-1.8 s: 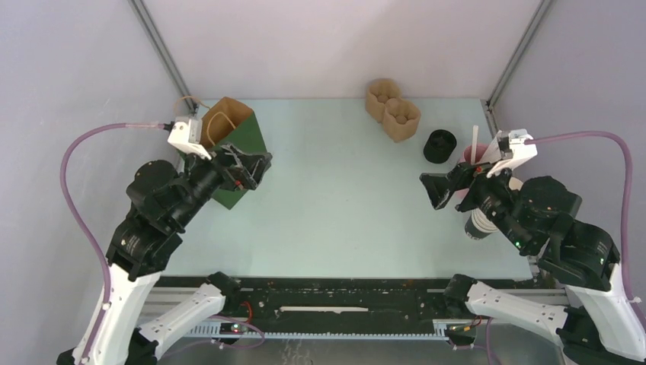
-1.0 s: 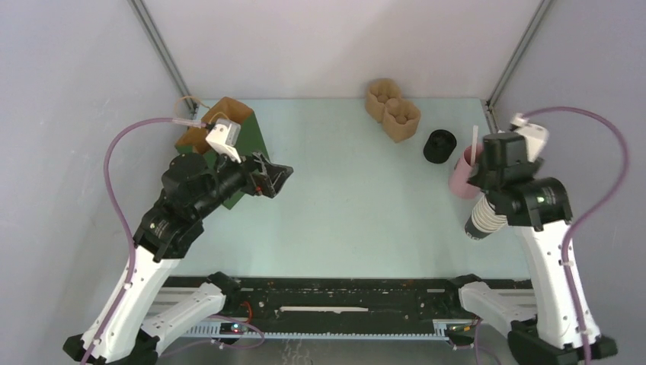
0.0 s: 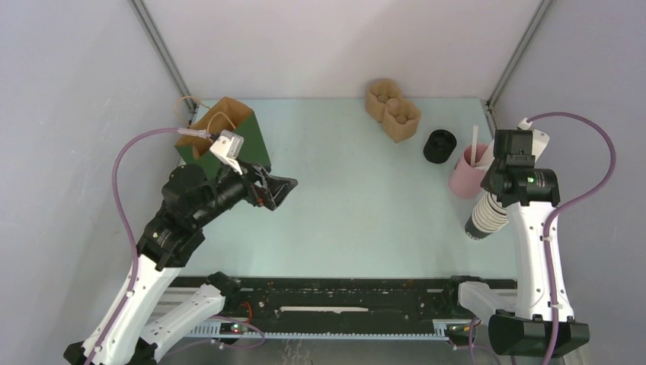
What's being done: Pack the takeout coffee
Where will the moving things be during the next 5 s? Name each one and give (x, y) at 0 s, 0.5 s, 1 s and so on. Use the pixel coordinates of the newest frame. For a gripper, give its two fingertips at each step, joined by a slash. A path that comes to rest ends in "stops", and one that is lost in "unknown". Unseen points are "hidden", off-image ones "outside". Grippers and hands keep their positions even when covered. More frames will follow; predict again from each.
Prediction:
black paper coffee cup: (503, 202) (503, 202) (503, 202) (511, 193) hidden hidden (365, 209) stops
robot's left gripper: (273, 168)/(296, 179) (272, 168)/(296, 180) (273, 170)/(296, 181) (271, 169)/(295, 179) (263, 166)/(288, 175) (245, 169)/(273, 174) (249, 171)/(276, 175) (250, 171)/(277, 176) (255, 172)/(281, 177) stops
robot's right gripper: (495, 185)/(501, 188) (495, 186)/(495, 186) (499, 184)/(499, 184) (514, 168)/(514, 168) (433, 147)/(433, 147) (353, 200)/(353, 200) (350, 204)/(350, 204) (355, 205)/(357, 204) (385, 179)/(396, 178) (423, 146)/(439, 147) (425, 136)/(439, 138)

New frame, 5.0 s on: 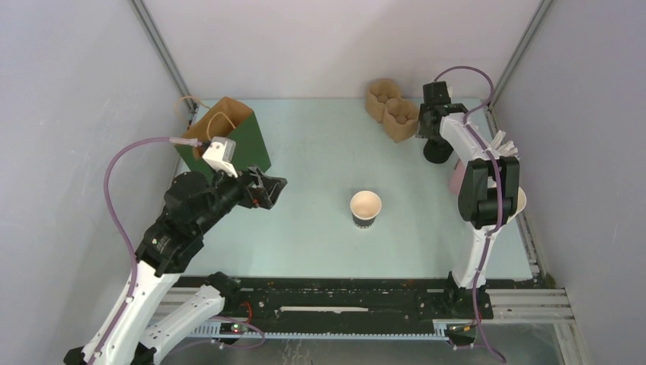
black plastic cup lid: (440, 143) (440, 143) (440, 143) (440, 143) (440, 141) (414, 138) (361, 153) (347, 156) (343, 157) (342, 159) (340, 161)
robot's left gripper: (259, 173)/(286, 179) (260, 173)/(286, 179) (260, 173)/(286, 179) (260, 173)/(287, 179) (261, 174)/(287, 180) (274, 173)/(298, 179) (322, 165)/(334, 165) (334, 165)/(336, 158) (340, 159)/(335, 150) (341, 164)/(339, 154) (342, 165)/(341, 155)
robot's right gripper: (426, 136)/(439, 138) (429, 135)/(440, 137) (431, 138)/(436, 138) (431, 138)/(434, 138) (435, 133)/(437, 134) (394, 130)/(396, 131) (352, 157)/(352, 157) (349, 151)/(349, 151) (343, 155)/(343, 155) stops

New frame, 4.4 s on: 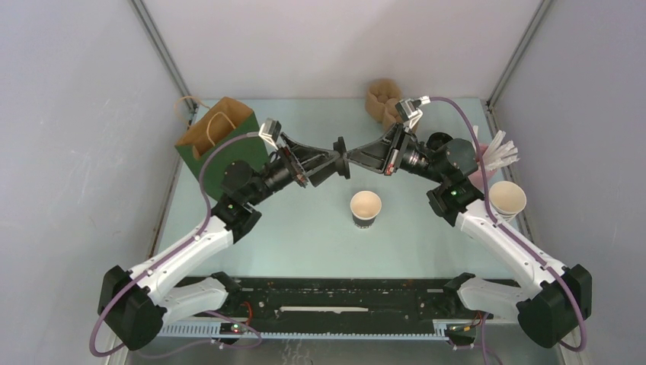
black plastic cup lid: (342, 158) (340, 161) (338, 164) (340, 167) (359, 188) (367, 201) stops
robot's left gripper: (341, 163)/(339, 153) (342, 165)/(341, 155) (339, 168)/(342, 160) (327, 168)/(345, 167) (353, 190)/(374, 199) (357, 193)/(377, 204) (356, 199)/(375, 211) (358, 197)/(377, 209) (356, 197)/(376, 209) (353, 193)/(378, 209) (334, 179)/(359, 187)
robot's right gripper: (343, 155)/(343, 155) (342, 156)/(342, 156) (343, 161)/(343, 162) (394, 160)/(411, 165) (413, 188)/(436, 192) (413, 187)/(435, 191) (412, 188)/(434, 191) (411, 188)/(433, 191) (411, 188)/(432, 191) (410, 187)/(432, 191) (398, 188)/(414, 192)

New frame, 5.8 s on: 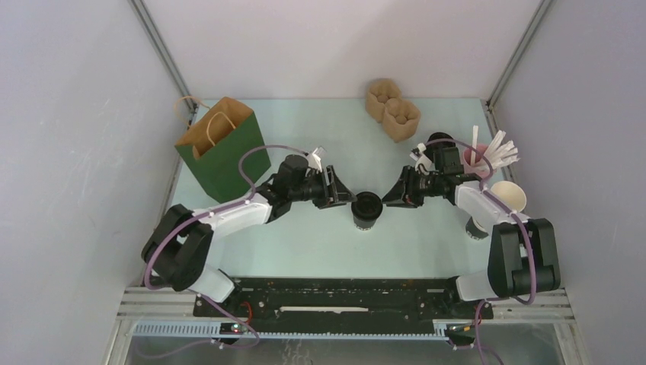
robot's left gripper: (346, 201)/(355, 198) (347, 204)/(354, 201) (348, 204)/(354, 202) (340, 202)/(350, 199) (342, 210)/(349, 207) (341, 207)/(351, 204) (338, 208)/(348, 204) (333, 210)/(346, 205) stops
robot's right gripper: (382, 200)/(387, 203) (381, 198)/(385, 200) (381, 198)/(384, 200) (381, 198)/(384, 200) (381, 197)/(384, 199) (381, 198)/(384, 200) (379, 199)/(383, 200) (377, 200)/(380, 202) (376, 201)/(379, 202) (370, 199)/(371, 199) (370, 199)/(371, 200)

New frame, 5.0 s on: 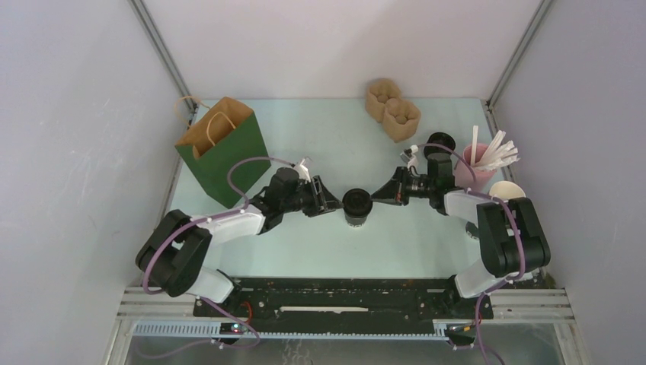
black paper coffee cup: (356, 208) (350, 199) (342, 189) (336, 171) (325, 160) (317, 166) (319, 183) (323, 196) (323, 207) (333, 219) (339, 226)
black plastic cup lid: (357, 202) (352, 190) (345, 176) (341, 155) (330, 145) (322, 151) (325, 168) (333, 182) (337, 196) (349, 211) (357, 221)
robot's left gripper: (335, 209)/(342, 206) (331, 212)/(339, 209) (328, 212)/(337, 209) (301, 193)/(320, 185) (304, 147)/(327, 141) (301, 161)/(320, 156) (307, 179)/(323, 176) (314, 193)/(336, 191) (291, 190)/(316, 188) (301, 230)/(322, 223) (319, 228)/(336, 221)
robot's right gripper: (370, 199)/(370, 199) (368, 193)/(371, 195) (365, 194)/(370, 196) (354, 153)/(368, 160) (335, 122)/(351, 125) (315, 139)/(327, 143) (325, 161)/(332, 164) (339, 180)/(347, 185) (339, 185)/(352, 191) (336, 190)/(349, 194) (349, 206)/(364, 211)

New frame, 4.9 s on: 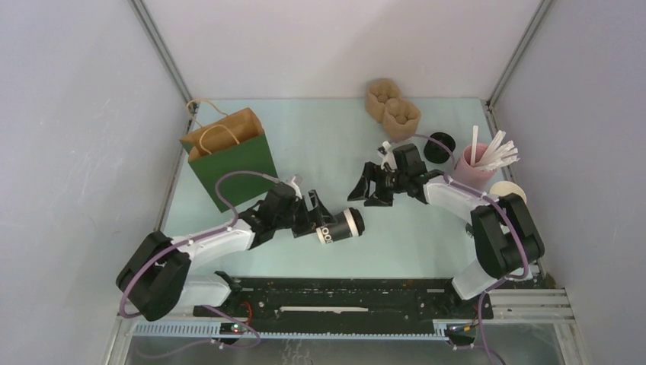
black paper coffee cup: (338, 226) (344, 226) (359, 220) (371, 222) (371, 251) (372, 280) (372, 280) (370, 279) (367, 276) (362, 264) (359, 233)
black plastic cup lid: (355, 221) (362, 222) (378, 221) (390, 220) hidden (393, 252) stops
robot's left gripper: (318, 229)/(336, 221) (325, 229)/(340, 222) (350, 214)/(361, 208) (362, 212)/(370, 205) (373, 231)/(381, 224) (346, 221)/(361, 215) (340, 233)/(360, 235) (340, 247)/(361, 252) (347, 249)/(363, 251) (334, 240)/(350, 240) (303, 212)/(323, 210)
robot's right gripper: (348, 199)/(363, 204) (348, 219)/(360, 222) (368, 223)/(381, 222) (376, 223)/(390, 220) (368, 217)/(380, 214) (363, 206)/(385, 202) (371, 254)/(395, 249) (381, 291)/(403, 290) (365, 261)/(380, 267) (355, 244)/(360, 246) (353, 201)/(353, 201)

